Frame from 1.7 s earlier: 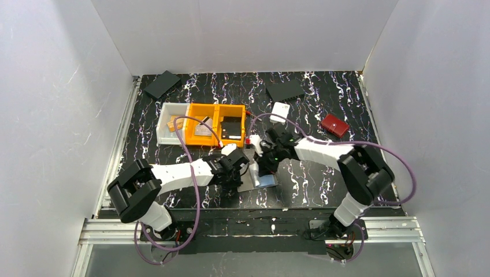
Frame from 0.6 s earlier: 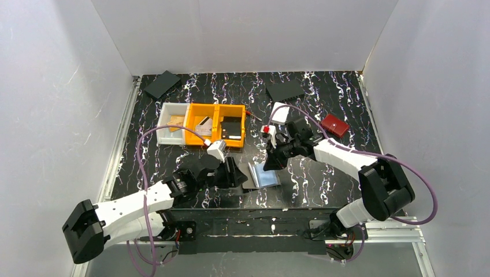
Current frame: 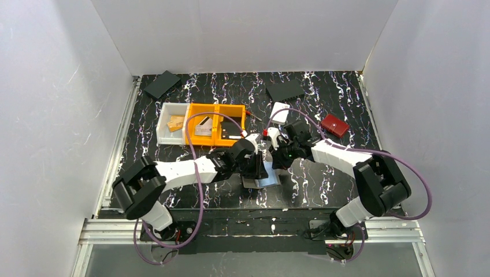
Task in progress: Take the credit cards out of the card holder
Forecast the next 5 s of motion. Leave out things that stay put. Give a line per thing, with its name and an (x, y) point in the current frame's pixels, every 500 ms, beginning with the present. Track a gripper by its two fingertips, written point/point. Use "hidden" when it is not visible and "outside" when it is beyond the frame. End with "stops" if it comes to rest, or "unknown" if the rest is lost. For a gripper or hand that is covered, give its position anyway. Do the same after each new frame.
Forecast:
robot's left gripper: (266, 175)/(268, 176) (257, 182)/(259, 182) (257, 182)/(264, 182) (257, 182)/(260, 182) (257, 182)/(259, 182) (256, 182)/(269, 180) (260, 183)/(264, 182) (256, 183)/(259, 182) (256, 183)/(262, 181) (255, 183)/(265, 180) (255, 184)/(265, 180)
robot's right gripper: (272, 167)/(272, 167) (271, 170)/(271, 170) (264, 173)/(265, 172) (266, 168)/(267, 167) (269, 168)/(270, 167) (263, 171)/(264, 171) (259, 170)/(260, 170) (267, 167)/(269, 166) (267, 169)/(269, 168) (263, 170)/(264, 170) (256, 173)/(257, 172)

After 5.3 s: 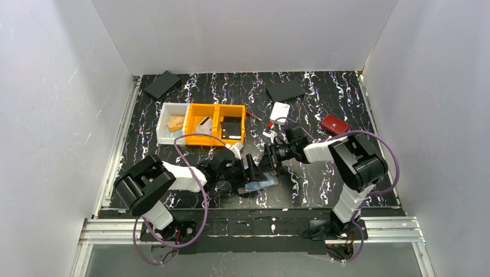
grey card holder with light blue sleeves: (257, 179) (248, 181) stops
robot's left gripper: (255, 183)/(265, 180) (245, 185)/(260, 182) (245, 185)/(255, 184) (244, 186)/(246, 186) (238, 186)/(246, 184) (216, 189)/(229, 186) (233, 183)/(249, 182) (243, 184)/(250, 183) (246, 183)/(251, 183) stops
robot's right gripper: (255, 172)/(256, 172) (245, 173)/(246, 173) (236, 173)/(237, 173) (245, 166)/(247, 165) (251, 178)/(253, 175) (253, 177)/(255, 172) (259, 171)/(262, 168) (260, 171)/(263, 168) (258, 166)/(259, 164) (257, 176)/(259, 175) (257, 176)/(260, 174)

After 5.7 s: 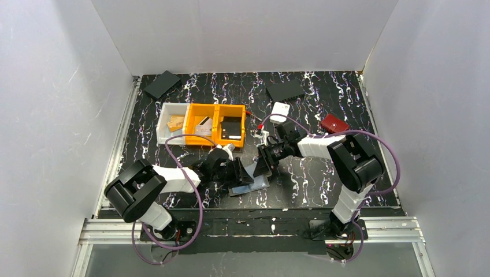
robot's left gripper: (248, 183)/(253, 182) (235, 187)/(246, 186) (217, 184)/(231, 184) (230, 182)/(238, 183) (243, 179)/(248, 178) (245, 181)/(250, 180) stops
robot's right gripper: (253, 175)/(255, 174) (249, 177)/(251, 176) (235, 188)/(238, 184) (240, 187)/(241, 182) (257, 175)/(260, 172) (257, 171)/(261, 168) (257, 172)/(261, 170) stops

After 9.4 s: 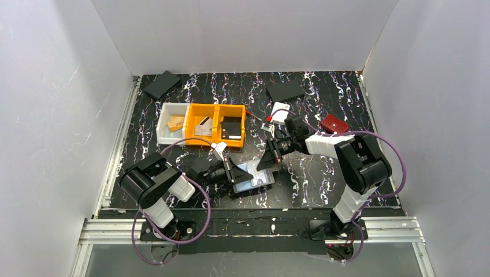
grey card holder with light blue sleeves: (253, 176) (253, 174) (256, 174) (251, 172) (249, 171) (247, 171) (251, 171) (263, 176) (263, 172) stops
silver-white credit card: (259, 174) (260, 172) (260, 173) (254, 172) (252, 171) (250, 171) (243, 170) (239, 172) (237, 173) (236, 173) (240, 173)
robot's left gripper: (253, 177)/(253, 177) (252, 175)/(254, 175) (255, 174)/(255, 174) (249, 173)/(249, 173) (248, 172)/(248, 172) (245, 172)/(245, 172) (243, 172)/(243, 172) (236, 174)/(236, 174) (233, 175)/(233, 175) stops

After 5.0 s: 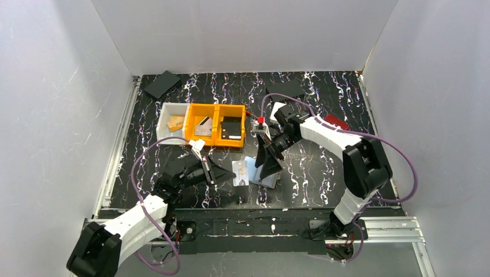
silver-white credit card: (240, 173) (245, 170) (250, 167) (253, 166) (261, 173) (265, 178) (266, 180) (266, 180) (263, 178) (263, 177) (264, 173)
robot's left gripper: (236, 175)/(236, 175) (243, 171)/(243, 171) (244, 168)/(244, 168) (237, 163)/(245, 165) (237, 155)/(248, 165) (256, 172)/(260, 180) (262, 173)/(263, 176) (262, 178)/(262, 178) (253, 176)/(253, 176) (255, 172)/(255, 172) (234, 158)/(246, 165)
robot's right gripper: (260, 177)/(255, 167) (257, 168)/(257, 161) (253, 161)/(252, 158) (253, 159)/(253, 159) (263, 171)/(263, 171) (265, 175)/(265, 175) (265, 175)/(265, 175) (265, 175)/(265, 175) (266, 172)/(263, 165) (263, 170)/(262, 166) (262, 165)/(262, 165)

